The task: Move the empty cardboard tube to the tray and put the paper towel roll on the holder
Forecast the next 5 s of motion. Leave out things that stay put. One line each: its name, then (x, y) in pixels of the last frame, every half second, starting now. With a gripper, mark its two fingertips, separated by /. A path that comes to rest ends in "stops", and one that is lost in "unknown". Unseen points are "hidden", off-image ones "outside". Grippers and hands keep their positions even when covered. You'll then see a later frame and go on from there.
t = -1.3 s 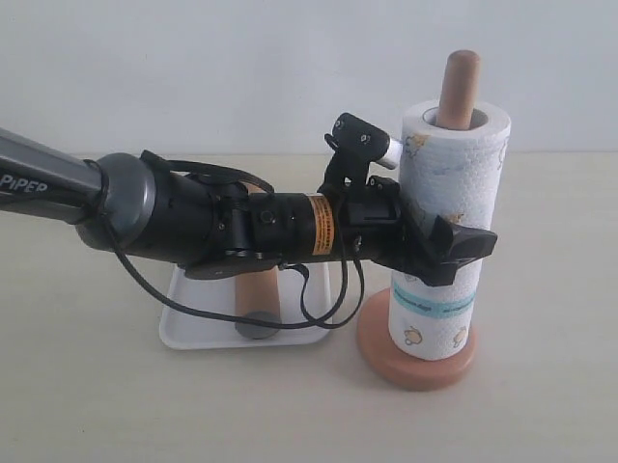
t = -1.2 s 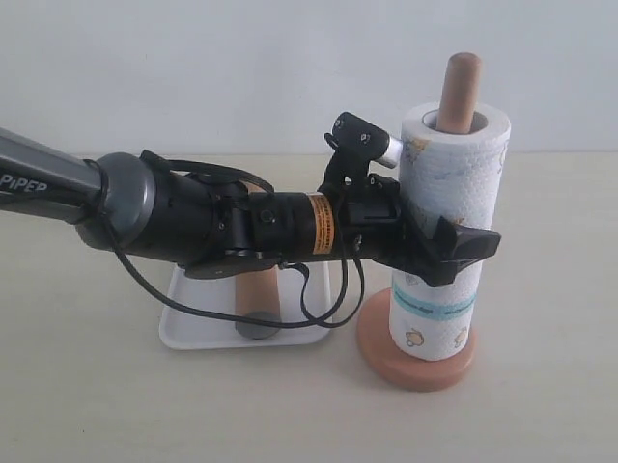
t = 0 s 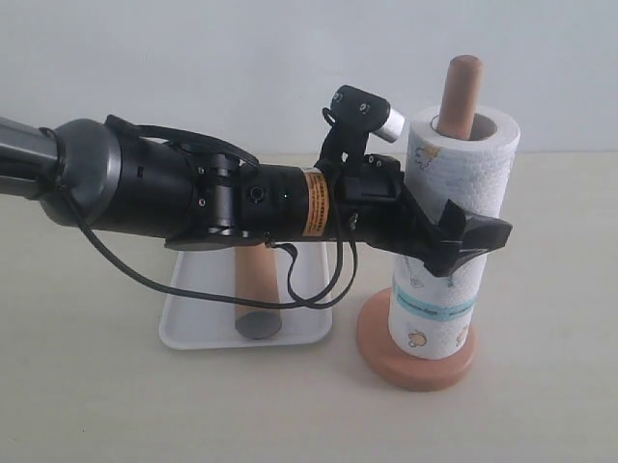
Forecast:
robot's left gripper: (434, 191)/(506, 234) (449, 164)/(525, 209) (442, 89)/(525, 146) outside/(516, 29) (513, 138)/(522, 144) (491, 230)/(495, 236) (491, 230)/(495, 236) (486, 114)/(490, 120) (90, 218)/(92, 227) outside outside

